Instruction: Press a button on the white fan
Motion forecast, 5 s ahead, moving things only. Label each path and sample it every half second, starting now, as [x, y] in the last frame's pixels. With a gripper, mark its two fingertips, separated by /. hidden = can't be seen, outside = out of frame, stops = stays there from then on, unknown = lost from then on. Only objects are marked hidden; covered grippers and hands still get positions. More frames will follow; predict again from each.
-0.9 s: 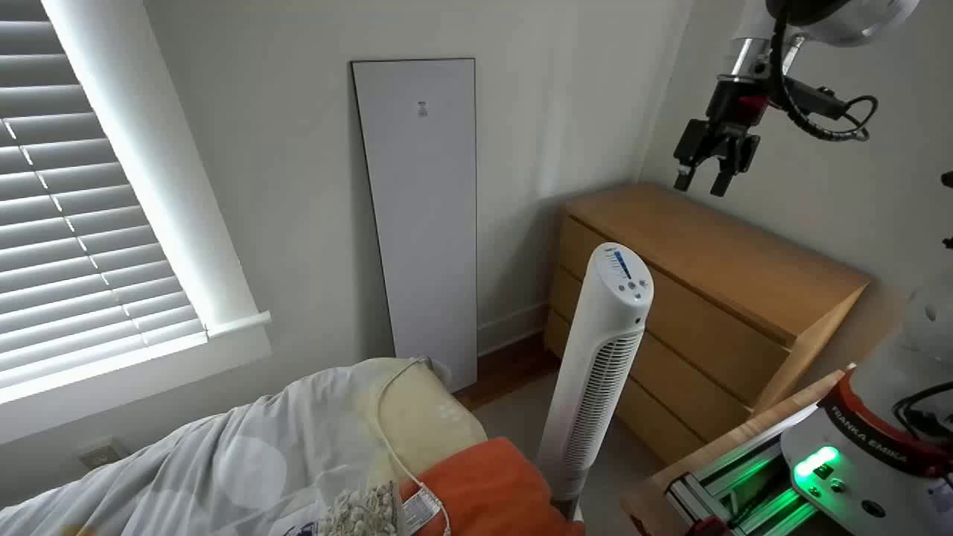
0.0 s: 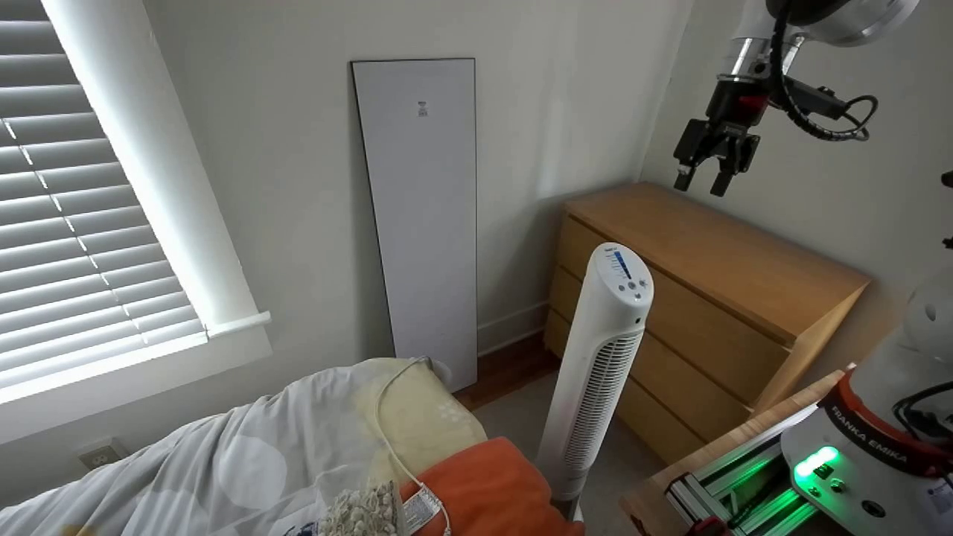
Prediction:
gripper: [715, 195]/[682, 191] [715, 195]/[682, 191] [715, 195]/[682, 191] [715, 195]/[681, 191] [678, 207]/[648, 210] [662, 246]/[647, 250] [650, 268]/[650, 268] [642, 279]/[642, 279] [642, 286]/[641, 286] stops

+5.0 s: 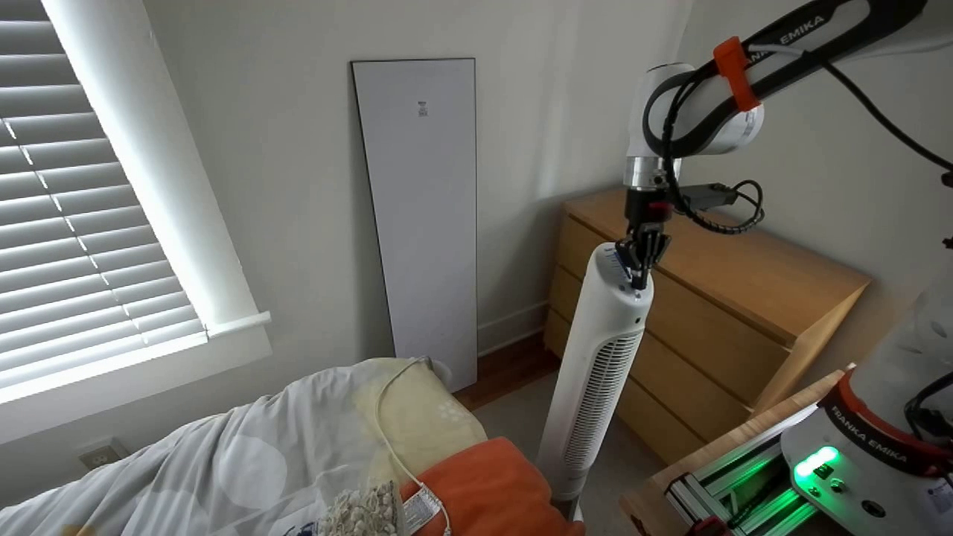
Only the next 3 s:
gripper: [639, 288]/[639, 288] [637, 287]/[637, 287] [633, 289]/[633, 289] [636, 290]/[636, 291] [657, 279]/[656, 279] [682, 247]/[677, 250] [710, 201]/[682, 209]

